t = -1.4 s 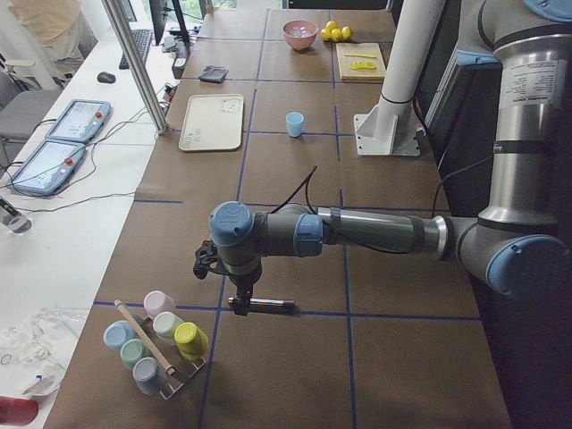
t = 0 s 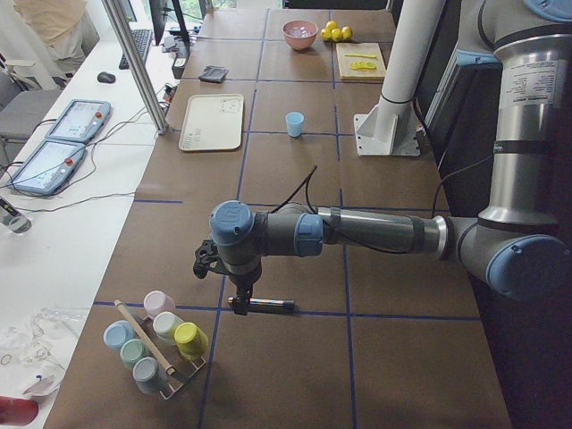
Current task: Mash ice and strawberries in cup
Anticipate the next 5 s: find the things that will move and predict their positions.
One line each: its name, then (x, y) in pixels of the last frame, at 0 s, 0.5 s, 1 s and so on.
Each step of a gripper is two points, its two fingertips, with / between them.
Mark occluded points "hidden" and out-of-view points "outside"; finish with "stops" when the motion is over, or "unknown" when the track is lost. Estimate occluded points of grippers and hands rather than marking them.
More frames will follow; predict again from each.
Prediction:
robot's right gripper: (286, 7)/(285, 0) (286, 11)/(284, 4) (291, 21)/(288, 14) (296, 27)/(292, 20) (297, 29)/(294, 22) (297, 29)/(294, 23) (297, 30)/(294, 24) (297, 31)/(294, 25) (297, 31)/(295, 26) (297, 30)/(296, 28) (295, 26)/(294, 24)

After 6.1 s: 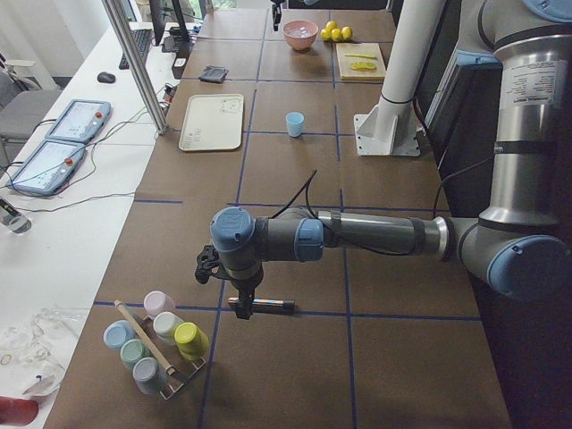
robot's right gripper: (275, 32)/(274, 31) (274, 58)/(273, 56) (286, 93)/(285, 90) (292, 113)/(292, 110) (295, 116)/(295, 113) (295, 118)/(295, 108) (284, 92)/(283, 81) (282, 56)/(278, 46) (291, 27)/(284, 19) (300, 24)/(292, 16) (300, 29)/(293, 21)

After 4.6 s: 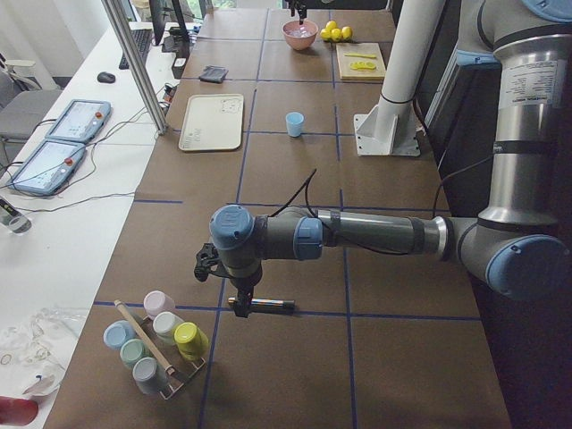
robot's right gripper: (300, 25)/(293, 17) (300, 30)/(294, 22) (302, 35)/(297, 29) (302, 36)/(297, 30) (301, 36)/(297, 32) (299, 35)/(298, 33) (294, 30)/(292, 28) (283, 21)/(282, 19) (280, 46)/(280, 44) (285, 78)/(285, 75) (291, 107)/(291, 104)

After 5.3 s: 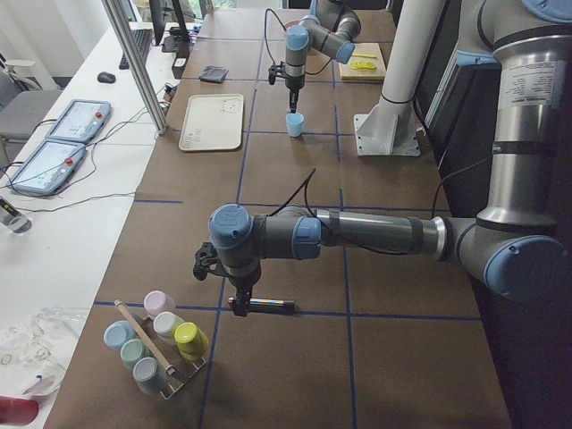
robot's right gripper: (293, 116)/(294, 112) (295, 118)/(296, 115) (296, 121)/(297, 108) (288, 96)/(289, 84) (285, 57)/(283, 46) (289, 28)/(284, 19) (298, 24)/(293, 16) (302, 27)/(298, 20) (303, 30)/(300, 23) (304, 33)/(301, 26) (305, 33)/(302, 28)

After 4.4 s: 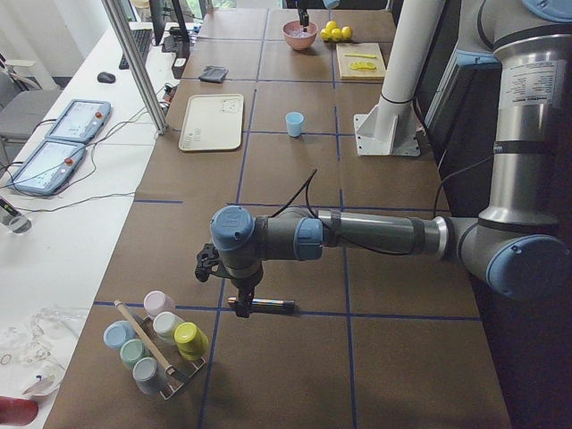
robot's right gripper: (304, 33)/(301, 26) (305, 33)/(302, 27) (304, 33)/(303, 31) (300, 29)/(299, 27) (286, 29)/(285, 27) (274, 47)/(273, 45) (272, 68)/(271, 66) (282, 98)/(282, 95) (293, 116)/(294, 113) (296, 119)/(296, 114) (296, 120)/(296, 108)

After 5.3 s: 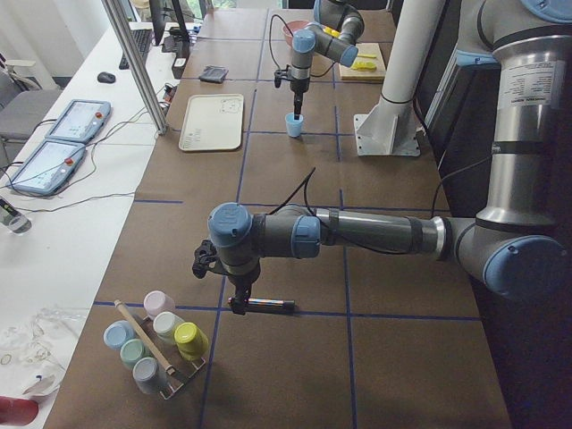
robot's left gripper: (245, 308)/(254, 276) (241, 304)/(251, 273) (227, 293)/(241, 264) (226, 285)/(242, 258) (227, 275)/(243, 249) (240, 250)/(253, 226) (264, 231)/(271, 210) (275, 247)/(281, 226) (278, 255)/(283, 233) (283, 253)/(287, 232) (286, 250)/(289, 236)
robot's right gripper: (296, 120)/(297, 108) (293, 118)/(294, 106) (272, 91)/(273, 80) (263, 51)/(260, 41) (274, 12)/(269, 3) outside outside stops

